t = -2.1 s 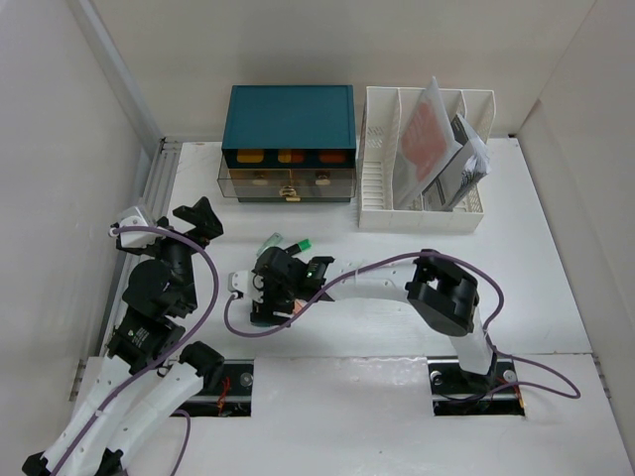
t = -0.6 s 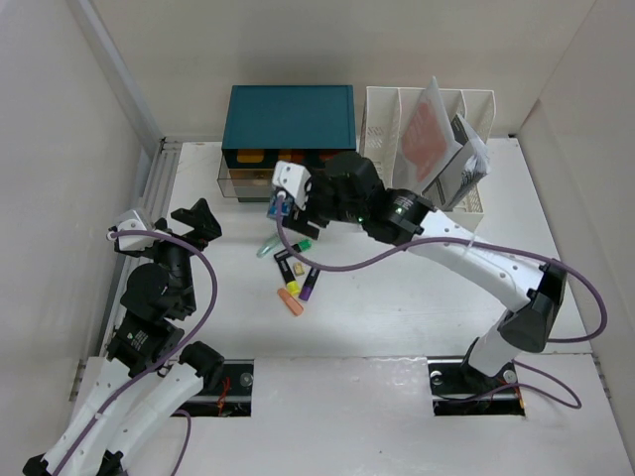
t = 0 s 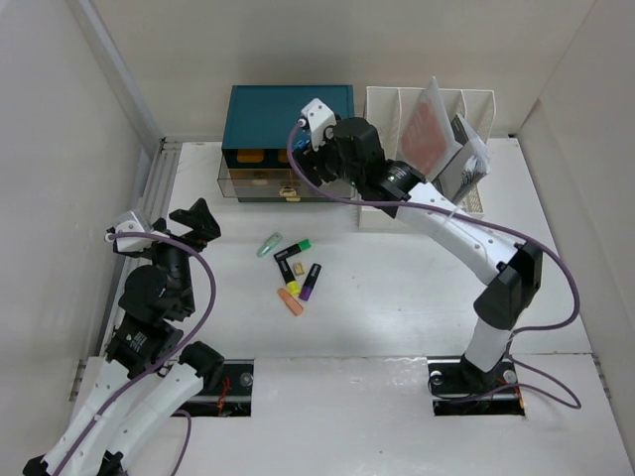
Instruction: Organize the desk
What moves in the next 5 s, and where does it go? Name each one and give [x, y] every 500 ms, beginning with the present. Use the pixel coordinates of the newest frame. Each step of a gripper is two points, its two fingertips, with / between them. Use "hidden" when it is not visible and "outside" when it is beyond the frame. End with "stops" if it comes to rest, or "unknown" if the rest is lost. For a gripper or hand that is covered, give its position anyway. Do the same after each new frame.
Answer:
small blue and white box: [301, 146] hidden hidden hidden [320, 178] [320, 178] hidden hidden hidden [322, 159] [322, 157]
wide transparent drawer: [287, 176] [287, 176] [287, 176] [287, 176] [287, 176] [287, 176] [287, 176] [287, 176] [288, 166] [289, 160] [289, 158]
robot's right gripper: [302, 165]/[324, 145] [308, 157]/[335, 146] [309, 163]/[336, 159] [311, 166]/[338, 162] [308, 165]/[340, 160] [316, 161]/[316, 161] [304, 185]/[304, 185] [307, 194]/[307, 194] [315, 170]/[315, 170] [324, 165]/[324, 165] [334, 159]/[334, 159]

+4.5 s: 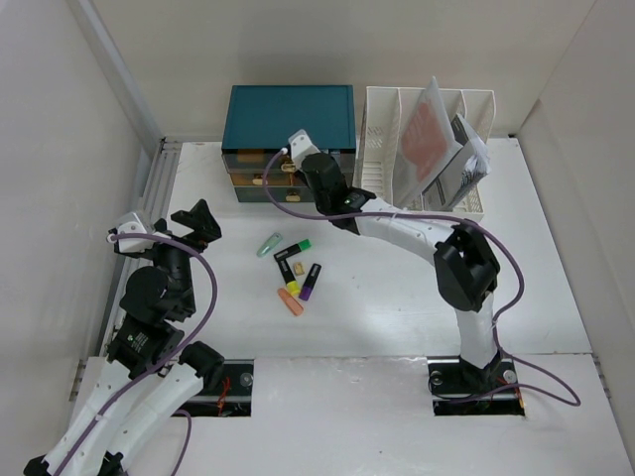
robot's left gripper: [163, 217]/[203, 199] [163, 217]/[203, 199] [163, 218]/[203, 199] [166, 216]/[206, 199] [217, 190]/[250, 182] [239, 178]/[248, 175] [244, 181]/[256, 176] [246, 182]/[259, 176] [257, 182]/[267, 177] [257, 187]/[266, 182] [255, 204]/[268, 197]
robot's right gripper: [324, 165]/[324, 165] [334, 159]/[334, 159] [336, 156]/[336, 156] [313, 189]/[328, 167] [342, 151]/[364, 126] [344, 154]/[366, 130] [344, 156]/[365, 133] [342, 160]/[363, 138] [341, 160]/[361, 138] [340, 161]/[360, 139] [338, 164]/[357, 142]

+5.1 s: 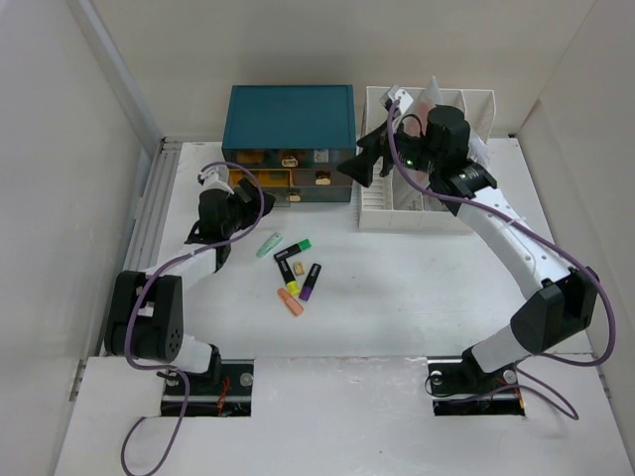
black highlighter with green cap: [292, 250] [292, 250] [292, 250] [292, 250] [292, 250] [292, 250] [284, 234] [276, 219] hidden hidden hidden
robot's left gripper: [251, 210]/[273, 197] [260, 196]/[263, 195] [198, 187]/[234, 182] [185, 191]/[223, 184] [183, 191]/[221, 185] stops
robot's right gripper: [337, 166]/[355, 143] [333, 184]/[343, 160] [317, 242]/[313, 220] [307, 256]/[303, 234] [303, 250]/[300, 231] [303, 257]/[300, 241] [302, 259]/[299, 251] [291, 230]/[290, 222] [276, 186]/[277, 177] [272, 180]/[274, 171] [270, 184]/[274, 166]

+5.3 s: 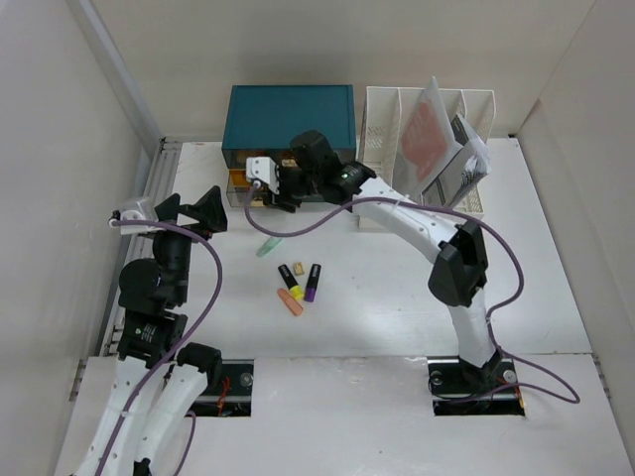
black highlighter with yellow cap: [291, 282] [291, 282] [291, 282] [291, 282] [294, 280] [285, 250] [273, 208] hidden hidden [271, 195] [271, 196]
robot's right gripper: [265, 207]/[265, 192] [285, 284]/[284, 271] [278, 281]/[285, 268] [282, 277]/[291, 267] [284, 276]/[289, 271] [265, 260]/[267, 253] [263, 190]/[264, 181] [260, 194]/[259, 186] [252, 192]/[251, 183] [250, 196]/[248, 180] [254, 181]/[255, 170]

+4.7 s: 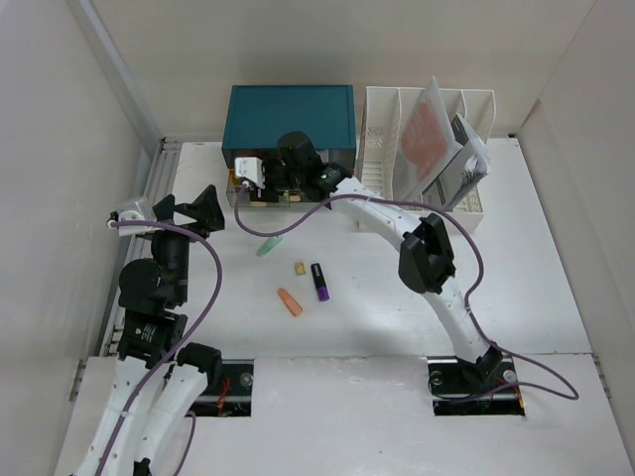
black highlighter with purple cap: [319, 282] [319, 282] [319, 282] [319, 282] [319, 282] [319, 283] [315, 281] [299, 215] [277, 170] [258, 172] [256, 174]
robot's right gripper: [250, 195]/[249, 174] [277, 165]/[277, 165] [315, 275]/[329, 251] [316, 258]/[341, 243] [314, 267]/[332, 256] [309, 282]/[325, 271] [311, 284]/[317, 279] [286, 238]/[290, 231] [274, 172]/[275, 164] [261, 176]/[261, 168] [259, 181]/[259, 173]

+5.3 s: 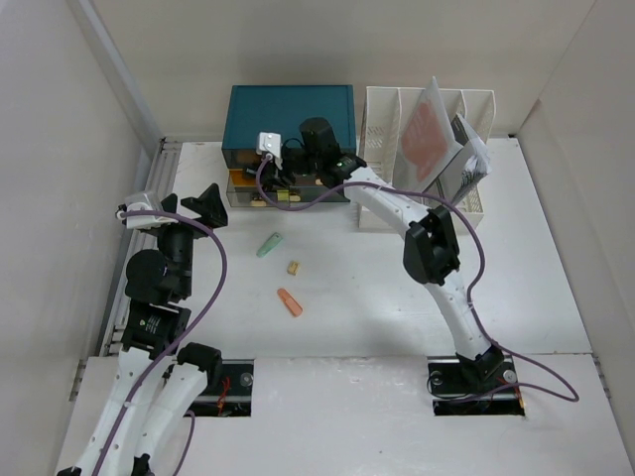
black highlighter with yellow cap: [271, 196] [271, 199] [271, 199] [271, 198] [271, 198] [271, 193] [272, 181] [272, 179] [272, 178] [272, 178] hidden
robot's left gripper: [175, 193]/[215, 183] [175, 193]/[215, 183] [203, 187]/[205, 186] [237, 189]/[243, 187] [254, 201]/[262, 198] [248, 191]/[256, 188] [247, 181]/[256, 178] [247, 177]/[256, 174] [257, 182]/[272, 179] [253, 185]/[275, 185] [299, 188]/[320, 189]
robot's right gripper: [258, 180]/[259, 171] [257, 191]/[257, 171] [267, 169]/[267, 169] [330, 213]/[339, 192] [358, 173]/[371, 144] [357, 177]/[369, 150] [357, 179]/[369, 152] [357, 180]/[369, 152] [357, 178]/[372, 152] [351, 159]/[380, 134] [387, 135]/[400, 128]

